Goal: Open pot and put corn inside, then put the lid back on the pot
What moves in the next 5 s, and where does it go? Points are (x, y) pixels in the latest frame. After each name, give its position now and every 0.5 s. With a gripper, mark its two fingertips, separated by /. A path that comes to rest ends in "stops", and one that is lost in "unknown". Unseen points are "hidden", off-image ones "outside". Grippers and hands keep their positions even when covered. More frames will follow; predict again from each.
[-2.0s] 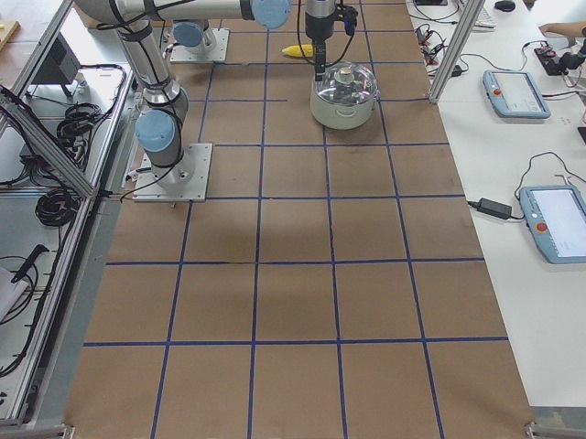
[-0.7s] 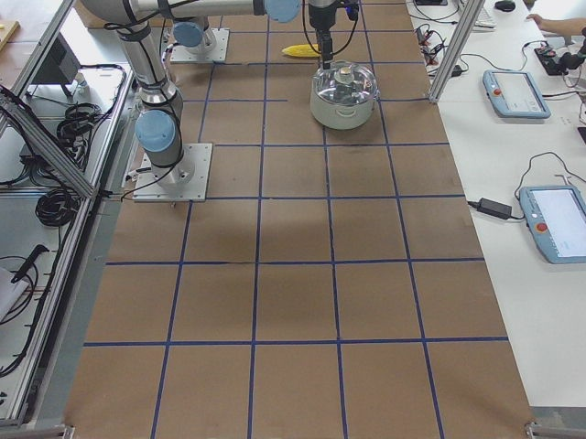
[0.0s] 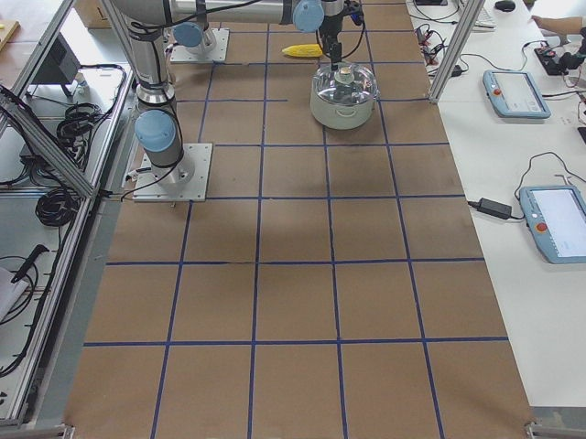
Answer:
glass pot lid: (345, 83) (345, 83) (345, 83) (345, 83) (345, 83) (345, 83) (345, 83) (345, 83) (347, 83) (356, 84) (365, 85)
robot's right gripper: (327, 55)/(335, 70) (332, 56)/(341, 71) (341, 57)/(350, 72) (345, 59)/(351, 74) (346, 61)/(350, 76) (346, 64)/(350, 79) (347, 67)/(351, 80) (348, 71)/(351, 79) (349, 70)/(352, 78) (356, 63)/(359, 71) (373, 67)/(375, 76)

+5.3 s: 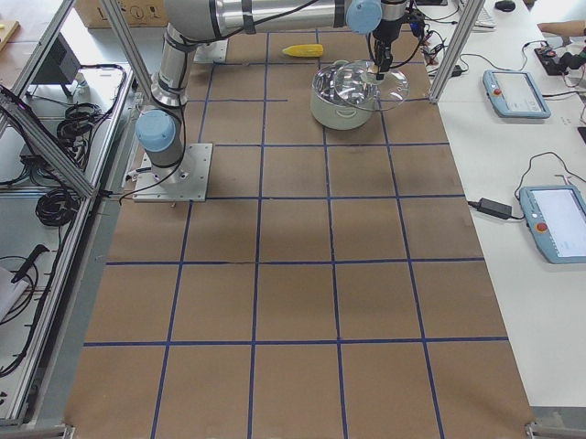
glass pot lid: (371, 86) (361, 82) (350, 79) (333, 79) (316, 80) (303, 81) stops
yellow corn cob: (303, 50) (303, 50) (303, 50) (303, 50) (303, 50) (303, 50) (305, 30) (309, 18) (317, 26) (326, 34) (335, 45)
robot's left gripper: outside/(312, 2) (316, 11)/(314, 21) (317, 27)/(315, 38) (314, 39)/(313, 49) (312, 42)/(311, 52) (313, 44)/(312, 50) (315, 32)/(315, 35) (321, 9)/(322, 11) (328, 21)/(330, 22) (338, 33)/(340, 34) (350, 46)/(352, 47)
robot's right gripper: (378, 70)/(380, 79) (377, 76)/(379, 86) (358, 62)/(359, 71) (329, 62)/(329, 72) (313, 64)/(313, 74) stops

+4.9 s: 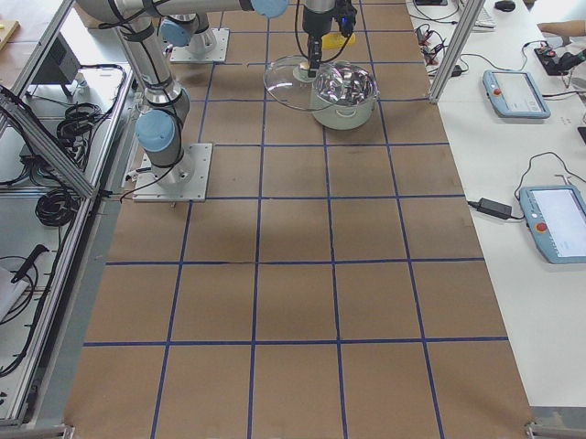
glass pot lid: (303, 83) (303, 83) (303, 83) (304, 83) (307, 82) (310, 80) (315, 80) (324, 81) (334, 84) (341, 82) (347, 81)
yellow corn cob: (333, 40) (339, 61) (344, 81) (349, 97) stops
robot's left gripper: (348, 43)/(350, 44) (347, 47)/(354, 51) (345, 41)/(355, 49) (339, 20)/(342, 29) outside outside outside outside outside stops
robot's right gripper: (312, 67)/(312, 77) (312, 67)/(312, 77) (312, 67)/(312, 77) (312, 68)/(312, 77) (312, 68)/(312, 77) (312, 66)/(313, 76) (321, 63)/(322, 72) (326, 66)/(328, 74) (339, 69)/(342, 77) (349, 64)/(352, 72) (353, 67)/(357, 75)

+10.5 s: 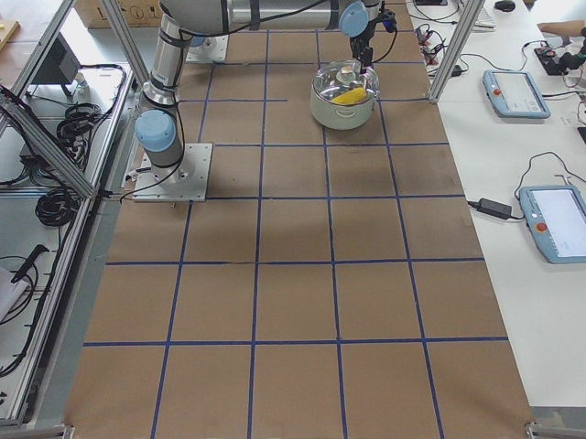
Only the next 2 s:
robot's right gripper: (355, 59)/(362, 74) (350, 48)/(357, 63) (321, 54)/(325, 70) (305, 68)/(305, 85) (305, 62)/(305, 80)

